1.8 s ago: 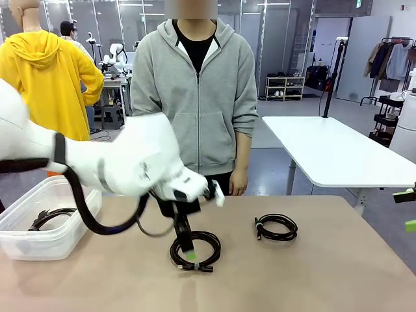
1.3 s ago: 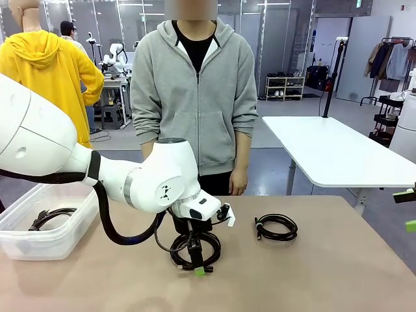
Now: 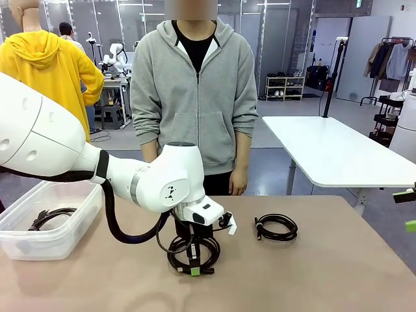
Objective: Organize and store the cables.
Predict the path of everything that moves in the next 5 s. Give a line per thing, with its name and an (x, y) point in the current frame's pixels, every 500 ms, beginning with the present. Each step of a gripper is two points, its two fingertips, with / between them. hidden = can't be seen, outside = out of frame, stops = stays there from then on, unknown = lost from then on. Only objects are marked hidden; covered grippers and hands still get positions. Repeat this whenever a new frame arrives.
coiled black cable: (194, 255) (193, 227) (191, 202) (171, 191) (96, 173) (55, 189) (56, 213) stops
robot's left gripper: (196, 272)/(196, 268) (192, 232)/(192, 229) (189, 218)/(190, 214) (174, 203)/(175, 201) (76, 191)/(78, 188) (45, 206)/(48, 198) (42, 218)/(47, 203) (36, 190)/(41, 173) (37, 191)/(41, 174) (37, 190)/(41, 173) (19, 170)/(22, 158)
robot's right gripper: (394, 200)/(407, 227) (394, 200)/(406, 227) (394, 200)/(407, 227) (394, 200)/(407, 227) (394, 200)/(407, 227) (394, 200)/(407, 227) (394, 200)/(407, 227) (394, 200)/(407, 227) (394, 200)/(407, 227) (394, 199)/(406, 225) (330, 182)/(321, 196)

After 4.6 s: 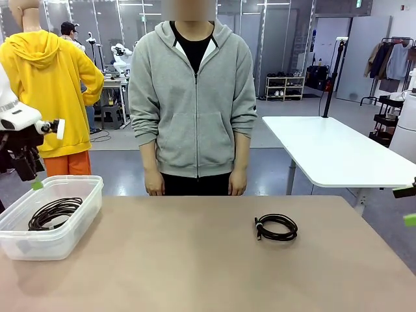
coiled black cable: (276, 228) (276, 228) (276, 228) (276, 228) (276, 228) (276, 228) (276, 228) (276, 228) (269, 221) (253, 205) (198, 227)
robot's left gripper: (38, 188)/(41, 171) (13, 170)/(16, 158) (17, 175)/(25, 160) (11, 174)/(18, 160) stops
robot's right gripper: (393, 194)/(402, 219) (315, 187)/(304, 199) (284, 204)/(268, 213) (291, 206)/(271, 210) (287, 228)/(260, 223) (268, 227)/(241, 222) (271, 226)/(246, 224) (266, 229)/(250, 228) (262, 230)/(257, 229) (243, 208)/(238, 208) (183, 231)/(177, 232)

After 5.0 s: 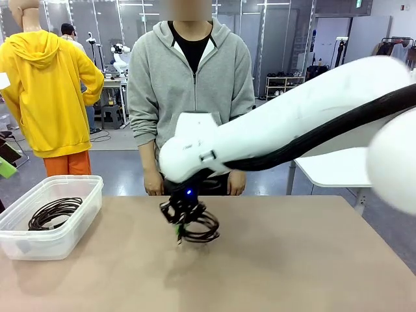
coiled black cable: (198, 227) (186, 239) (185, 239) (185, 239) (185, 239) (185, 239) (185, 239) (185, 239) (185, 239) (185, 238) (181, 214)
robot's left gripper: (11, 174)/(18, 159) (11, 174)/(18, 159) (31, 172)/(33, 160) (110, 179)/(86, 175) (152, 209)/(118, 210) (174, 221)/(143, 229) (173, 230)/(144, 239) (173, 237)/(152, 243) (170, 238)/(159, 240) (169, 240)/(163, 242) (168, 225)/(162, 226)
robot's right gripper: (183, 231)/(177, 232) (178, 242)/(157, 243) (190, 217)/(165, 215) (263, 190)/(245, 187) (338, 208)/(332, 215) (365, 208)/(357, 224) (375, 208)/(367, 226) stops

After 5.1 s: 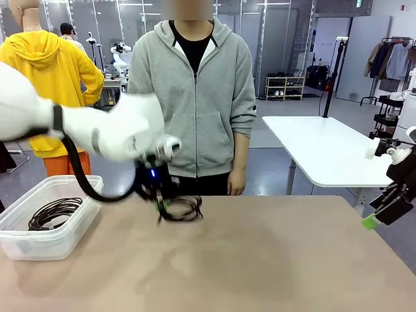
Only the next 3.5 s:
coiled black cable: (180, 209) (139, 179) (66, 162) (40, 187) (49, 212) stops
robot's left gripper: (165, 209)/(159, 210) (137, 160)/(131, 160) (66, 156)/(61, 155) (29, 180)/(25, 178) (48, 195)/(28, 188) stops

